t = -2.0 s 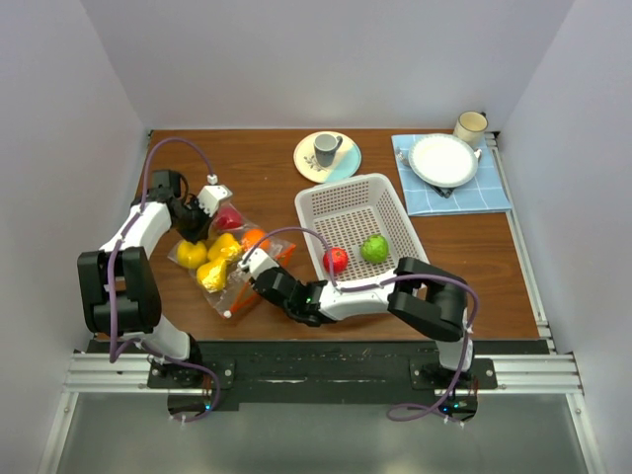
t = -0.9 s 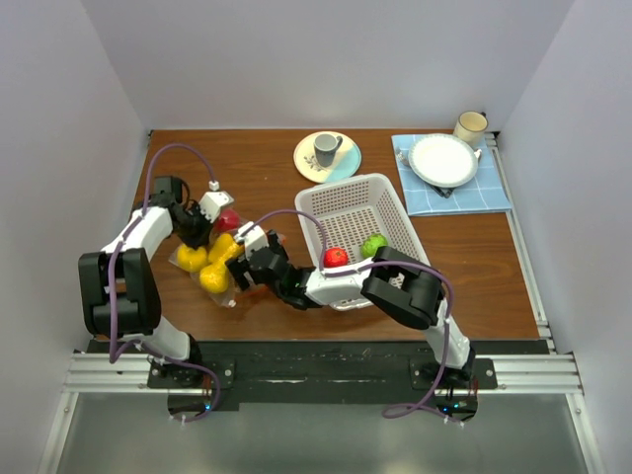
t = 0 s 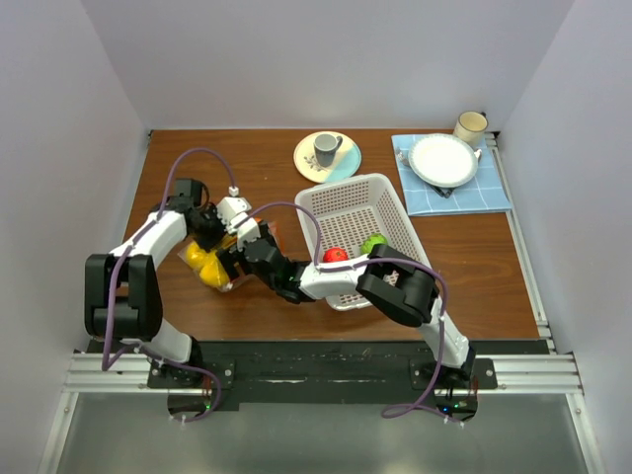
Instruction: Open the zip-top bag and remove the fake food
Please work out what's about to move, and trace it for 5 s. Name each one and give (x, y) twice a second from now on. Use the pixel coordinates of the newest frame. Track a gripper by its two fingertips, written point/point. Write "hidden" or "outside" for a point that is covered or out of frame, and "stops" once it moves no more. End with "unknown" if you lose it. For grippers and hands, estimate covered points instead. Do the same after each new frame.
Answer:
clear zip-top bag with orange seal: (227, 251) (228, 252) (233, 258) (243, 266) (246, 268) (247, 269) (245, 270) (244, 270) (241, 269) (236, 264) (233, 259)
yellow bell pepper: (223, 247) (225, 249) (234, 254) (268, 263) (303, 238) (339, 228) (358, 231) stops
fake orange: hidden hidden (264, 239) hidden (264, 253) (265, 254) (264, 254) (263, 254) (263, 254) (264, 254) hidden
yellow pear: (214, 272) (215, 274) (216, 277) (237, 282) (239, 269) (239, 266) (238, 266) (237, 266) (236, 266) (232, 267) (230, 267)
round yellow apple: (199, 255) (200, 255) (203, 254) (210, 265) (207, 263) (206, 263) stops
robot's right gripper: (223, 259)/(249, 239) (224, 262)/(251, 242) (238, 264)/(249, 256) (268, 276)/(280, 265) (293, 255)/(308, 244) (344, 228)/(368, 222) (282, 251)/(313, 233) (281, 277)/(293, 268) (263, 297)/(286, 276) (247, 274)/(273, 253) (246, 254)/(273, 236)

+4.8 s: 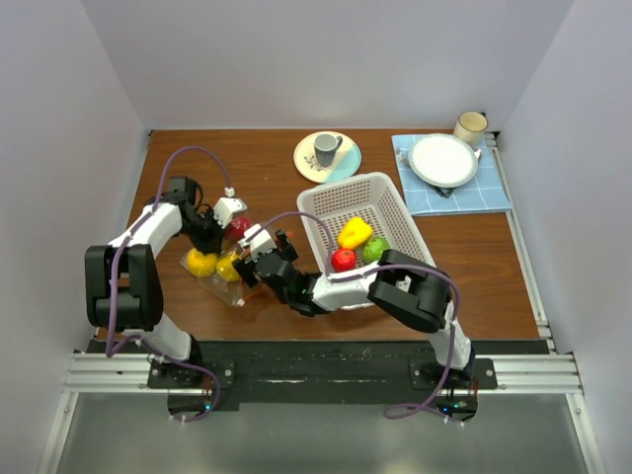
fake orange: hidden hidden (296, 233) (319, 224) (333, 216) stops
yellow pear: (229, 267) (231, 268) (236, 267) (237, 267) (237, 267) (236, 267) (238, 264) (247, 256) (249, 252) (249, 251) (258, 254)
round yellow apple: (201, 262) (201, 262) (202, 261) (202, 261) (202, 261) (202, 261) (205, 254) (221, 264) (226, 276) stops
robot's left gripper: (220, 251)/(220, 251) (220, 251)/(220, 251) (220, 249)/(220, 249) (220, 248)/(220, 248) (220, 248)/(220, 248) (220, 248)/(220, 248) (221, 241)/(221, 241) (223, 231)/(223, 231) (224, 248)/(224, 248) (238, 263)/(238, 263) (238, 263)/(238, 263)
robot's right gripper: (247, 261)/(274, 242) (246, 257)/(268, 242) (267, 254)/(291, 238) (324, 237)/(358, 228) (297, 252)/(321, 238) (285, 285)/(287, 283) (251, 289)/(273, 269) (245, 284)/(268, 264) (249, 271)/(273, 252) (239, 265)/(263, 246) (244, 266)/(264, 250)

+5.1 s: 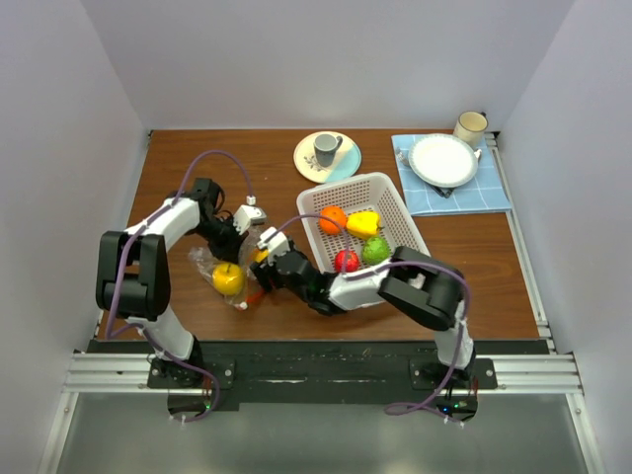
clear zip-top bag with orange seal: (233, 267) (241, 263) (242, 258) (242, 257) (234, 258) (231, 253) (239, 247) (243, 237) (247, 236) (249, 232) (248, 231)
yellow pear: (262, 256) (310, 224) (338, 246) stops
round yellow apple: (228, 278) (226, 276) (230, 274) (231, 272) (221, 272) (217, 267) (217, 265) (222, 255) (230, 253) (235, 249) (239, 249)
brown kiwi: hidden hidden hidden (226, 246) hidden (222, 242) (224, 241) (230, 233) (233, 232) hidden hidden
dark red apple: hidden hidden (237, 228) (237, 226) hidden (230, 212) (230, 217) (241, 208) (244, 208) (242, 205) (247, 203)
bright red fruit: (347, 262) hidden (351, 272) (353, 273) (354, 273) (354, 273) (354, 273) (354, 273) (354, 273) hidden hidden
robot's left gripper: (237, 262)/(237, 262) (235, 257)/(235, 257) (234, 248)/(234, 248) (232, 242)/(232, 242) (223, 245)/(228, 251) (208, 203)/(223, 226) (185, 246)/(198, 263) (194, 234)/(207, 247) (200, 240)/(213, 253) (205, 244)/(216, 257) (210, 242)/(220, 255)
robot's right gripper: (256, 270)/(276, 254) (299, 237)/(325, 225) (318, 235)/(351, 224) (278, 287)/(293, 272) (252, 274)/(269, 257) (255, 273)/(271, 257) (255, 273)/(271, 257) (254, 273)/(270, 258) (249, 262)/(266, 246) (254, 255)/(270, 240) (241, 266)/(262, 242)

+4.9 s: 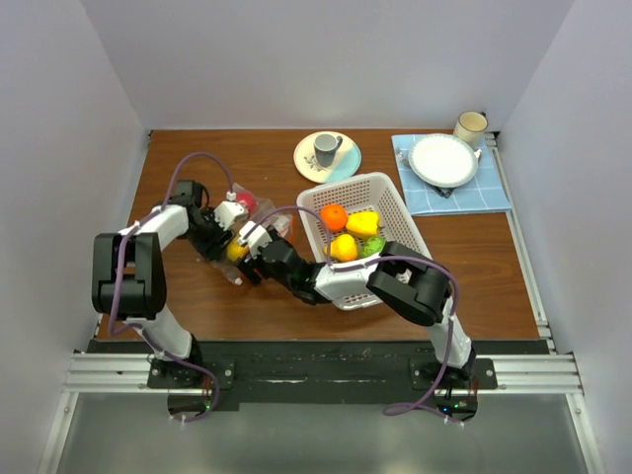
clear zip-top bag with orange seal: (248, 232) (250, 229) (255, 233) (255, 229) (253, 229) (249, 230) (248, 234) (249, 238) (246, 246) (240, 244) (237, 247)
yellow bell pepper: (362, 224) (362, 224) (362, 224) (364, 222) (365, 219) (368, 217) stops
round yellow apple: (238, 249) (241, 249) (253, 258) hidden hidden hidden (377, 244) (374, 247) (372, 247) (376, 247) (378, 248)
brown kiwi: hidden hidden hidden hidden (252, 219) (250, 221) (252, 225) (253, 230) (249, 239) (252, 250) (253, 257)
dark red apple: (244, 203) (255, 203) (257, 204) (258, 201) (260, 199) (259, 200) (263, 204) (261, 208) (256, 216) (256, 224) (251, 230)
bumpy green fruit: (374, 251) (374, 251) (374, 251) (376, 252) (379, 253) (389, 260) (394, 268) hidden hidden hidden hidden
robot's left gripper: (208, 244)/(219, 257) (217, 240)/(225, 253) (216, 241)/(222, 250) (211, 241)/(216, 247) (211, 197)/(224, 210) (216, 177)/(238, 195) (229, 180)/(248, 196) (239, 211)/(239, 211) (233, 225)/(233, 225) (229, 190)/(229, 190) (223, 226)/(223, 226)
robot's right gripper: (244, 264)/(264, 242) (234, 261)/(256, 237) (248, 268)/(264, 250) (292, 237)/(315, 222) (341, 226)/(374, 220) (299, 235)/(330, 223) (279, 257)/(306, 240) (265, 261)/(291, 243) (262, 256)/(287, 240) (274, 263)/(300, 248) (275, 266)/(301, 251)

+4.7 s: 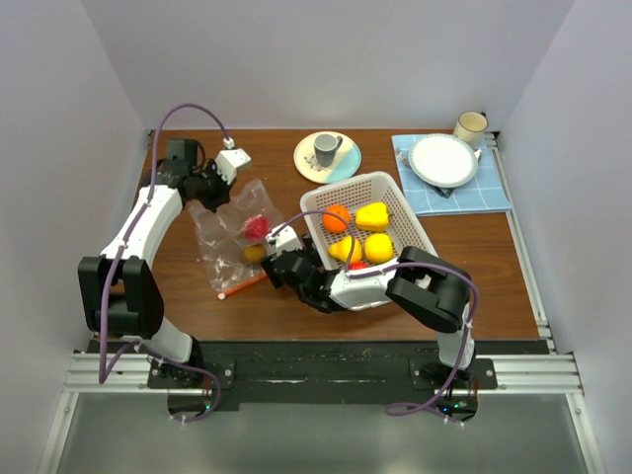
clear zip-top bag with orange seal: (237, 241) (236, 251) (235, 261) (235, 265) (234, 264) (240, 269) (240, 269) (240, 269) (241, 269) (241, 270) (242, 274)
brown kiwi: (254, 254) (253, 260) (252, 265) (251, 267) (249, 264) (251, 269) (254, 268) (254, 268) (255, 268) (257, 274) (260, 281)
dark red apple: (257, 227) (247, 231) (237, 235) (233, 237) (233, 237) (241, 243) (241, 244) (241, 244) (242, 245) (242, 249) (242, 258)
robot's left gripper: (229, 199)/(229, 199) (217, 229)/(218, 230) (209, 230)/(210, 232) (207, 228)/(210, 232) (211, 232)/(214, 235) (222, 238)/(225, 241) (219, 237)/(221, 240) (204, 194)/(225, 217) (216, 213)/(236, 232) (220, 214)/(239, 232) (220, 222)/(239, 240)
robot's right gripper: (276, 265)/(302, 250) (274, 270)/(299, 255) (278, 287)/(300, 270) (271, 292)/(292, 275) (254, 282)/(276, 265) (245, 284)/(267, 264) (260, 294)/(278, 277) (276, 299)/(283, 292) (279, 301)/(285, 295) (275, 298)/(281, 292) (272, 301)/(280, 293)

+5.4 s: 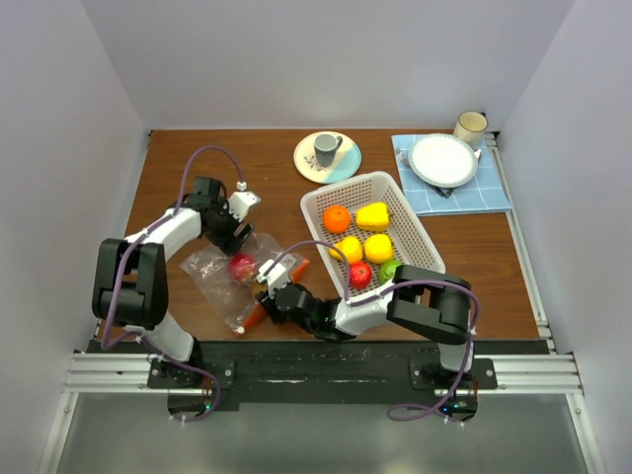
clear zip-top bag with orange seal: (241, 278) (236, 278) (238, 283) (234, 283) (238, 281) (238, 281) (237, 281) (237, 281) (232, 276) (229, 273) (226, 273)
round yellow apple: (378, 248) (378, 248) (378, 248) (378, 248) (379, 248) (384, 246) (390, 243) stops
brown kiwi: (261, 288) hidden hidden (276, 274) hidden (370, 254) stops
robot's left gripper: (220, 232)/(239, 250) (223, 237)/(241, 255) (224, 238)/(241, 256) (222, 239)/(238, 256) (223, 240)/(235, 253) stops
robot's right gripper: (263, 301)/(274, 290) (240, 296)/(263, 274) (260, 303)/(277, 286) (275, 272)/(296, 255) (334, 238)/(366, 229) (289, 278)/(303, 266) (258, 289)/(261, 286) (248, 295)/(252, 291) (240, 284)/(265, 261) (223, 273)/(249, 250) (233, 278)/(251, 261)

